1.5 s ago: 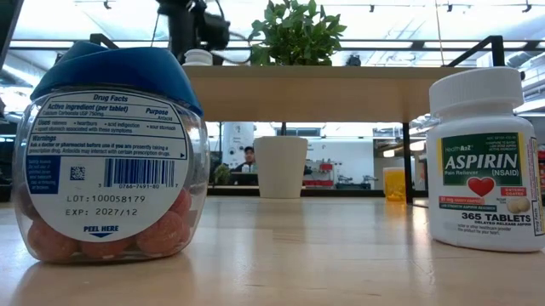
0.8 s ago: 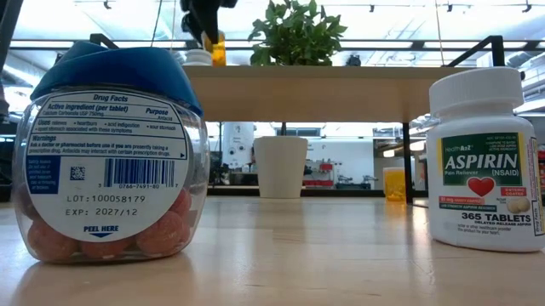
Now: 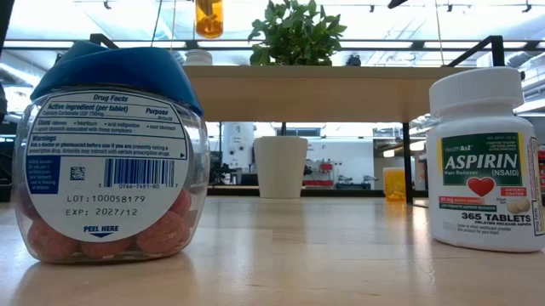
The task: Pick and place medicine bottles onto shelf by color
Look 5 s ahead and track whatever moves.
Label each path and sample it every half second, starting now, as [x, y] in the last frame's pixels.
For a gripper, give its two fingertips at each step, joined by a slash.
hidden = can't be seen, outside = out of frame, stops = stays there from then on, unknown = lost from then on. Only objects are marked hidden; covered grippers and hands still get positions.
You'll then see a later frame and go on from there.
orange pill bottle: [209, 14] [195, 28] [181, 43] [180, 47] stops
left gripper: [198, 1]/[215, 0] [184, 21]/[202, 20] [170, 40]/[189, 39] [168, 44]/[189, 45] [165, 44]/[190, 45] outside outside outside outside outside outside

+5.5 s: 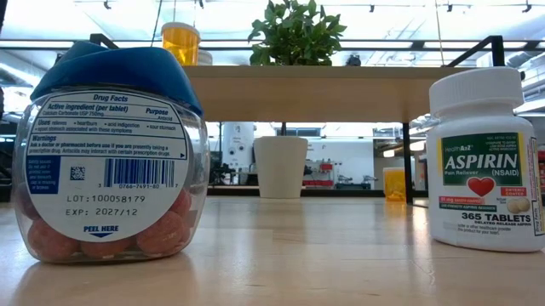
white bottle with blue label: hidden hidden hidden hidden hidden hidden hidden [404, 10] [374, 61] [378, 65] [383, 70]
right gripper: outside outside outside outside outside outside outside outside [363, 56]/[383, 56] [368, 61]/[387, 61] [374, 66]/[392, 65]

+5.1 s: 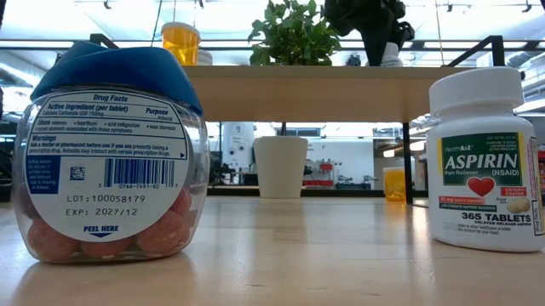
right gripper: [375, 67]/[393, 66] [373, 71]/[391, 69] [373, 71]/[390, 71] [372, 45]/[390, 54] [377, 16]/[401, 32] [379, 10]/[406, 26] [374, 19]/[402, 33] outside outside outside [409, 0]/[486, 22]

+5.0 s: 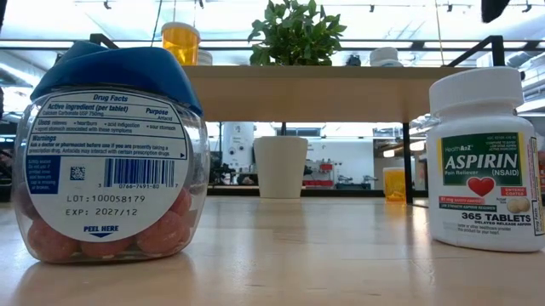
white aspirin bottle: [485, 161] [485, 161] [485, 161] [485, 161] [485, 161] [485, 161] [485, 161] [484, 161] [468, 17] [393, 13] [353, 5]
right gripper: [409, 0]/[486, 22] [411, 15]/[498, 41] [415, 30]/[502, 50] [416, 60]/[508, 74] [420, 81]/[513, 92] [425, 97]/[516, 102] [427, 120]/[520, 121] [438, 121]/[516, 121] outside outside outside

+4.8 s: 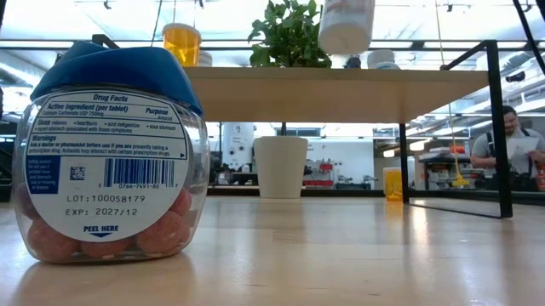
white aspirin bottle: [348, 10] [358, 5] [379, 16] [405, 28] [409, 32] [414, 29] [415, 32] [416, 31] [416, 31] [416, 33] [416, 35]

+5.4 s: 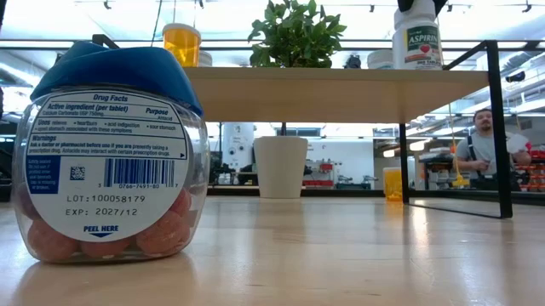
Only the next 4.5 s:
right gripper: [404, 12]/[433, 17] [392, 12]/[428, 13] [392, 11]/[428, 13] outside outside outside outside outside outside outside

